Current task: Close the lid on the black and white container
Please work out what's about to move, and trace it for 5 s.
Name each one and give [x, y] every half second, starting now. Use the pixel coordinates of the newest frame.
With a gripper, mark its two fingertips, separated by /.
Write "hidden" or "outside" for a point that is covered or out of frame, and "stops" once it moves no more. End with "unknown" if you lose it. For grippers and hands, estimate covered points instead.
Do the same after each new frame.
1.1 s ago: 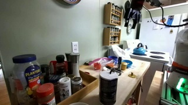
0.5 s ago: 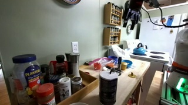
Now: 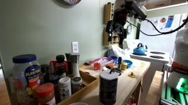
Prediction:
gripper: [120, 45]/[110, 42] [116, 50]/[105, 47] [113, 57]/[101, 53] [117, 65]/[103, 62] [115, 68]/[101, 64] [114, 70]/[100, 66] [114, 69]/[99, 66] [113, 69]/[99, 65] [113, 70]/[98, 66] [113, 70]/[98, 66] [112, 70]/[96, 67]

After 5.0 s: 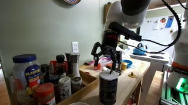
gripper: [112, 70]/[96, 67] [112, 69]/[97, 66] [110, 66]/[103, 65] [112, 67]/[112, 67] [114, 69]/[114, 69] [113, 69]/[112, 69] [111, 71]/[111, 71] [112, 71]/[111, 71] [111, 71]/[111, 71] [110, 72]/[110, 72] [110, 73]/[110, 73]

